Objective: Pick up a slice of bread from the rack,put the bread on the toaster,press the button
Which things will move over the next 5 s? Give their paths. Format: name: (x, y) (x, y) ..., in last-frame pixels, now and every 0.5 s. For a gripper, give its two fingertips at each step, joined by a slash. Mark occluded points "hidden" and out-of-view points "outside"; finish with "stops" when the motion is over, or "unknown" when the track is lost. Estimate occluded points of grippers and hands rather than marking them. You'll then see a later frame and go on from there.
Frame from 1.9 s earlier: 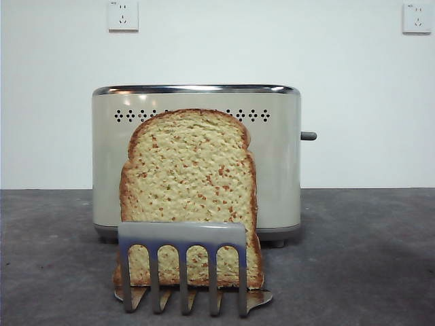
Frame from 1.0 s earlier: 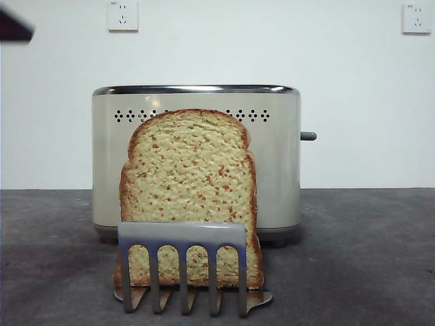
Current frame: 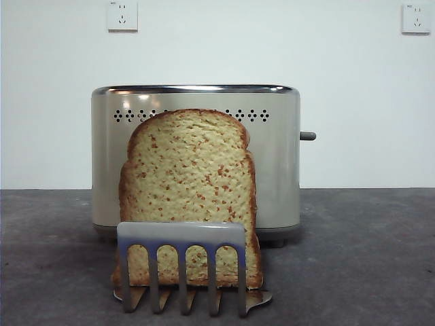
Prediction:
slice of bread: (188, 200) (188, 200) (188, 200) (188, 200) (188, 200) (188, 200) (187, 199) (187, 184) (169, 93) (167, 16) (158, 0)
left gripper: outside outside (177, 69)/(176, 68) (189, 86)/(188, 85) (194, 104)/(193, 108) (191, 123)/(190, 126) (187, 132)/(187, 130) (185, 119)/(185, 116) outside outside outside

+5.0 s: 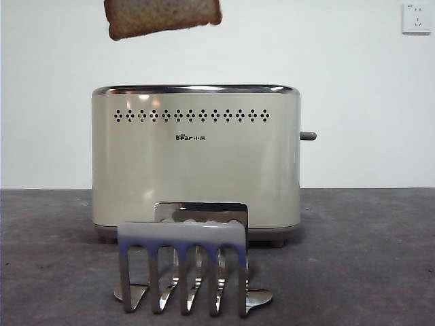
slice of bread: (158, 0) (176, 11) (186, 26) (189, 39) (189, 61) (191, 82) (194, 96) stops
left gripper: outside outside outside outside outside (189, 50)/(189, 49) (187, 60)/(187, 61) outside outside outside outside
right gripper: outside outside outside outside outside outside outside outside (351, 43)/(353, 46) (324, 99)/(325, 103) (308, 115)/(310, 119)

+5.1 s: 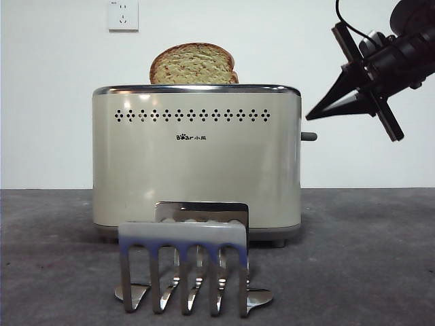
slice of bread: (194, 96) (194, 111) (194, 128) (194, 136) (194, 135) (194, 103) stops
gray toaster lever: (309, 137) (309, 150) (309, 169) (308, 179) (308, 177) (309, 142) stops
right gripper: (307, 116)/(308, 120) (301, 138)/(303, 142) (305, 160)/(307, 163) (305, 170)/(308, 174) (304, 168)/(307, 172) (308, 126)/(310, 129) outside outside outside outside outside

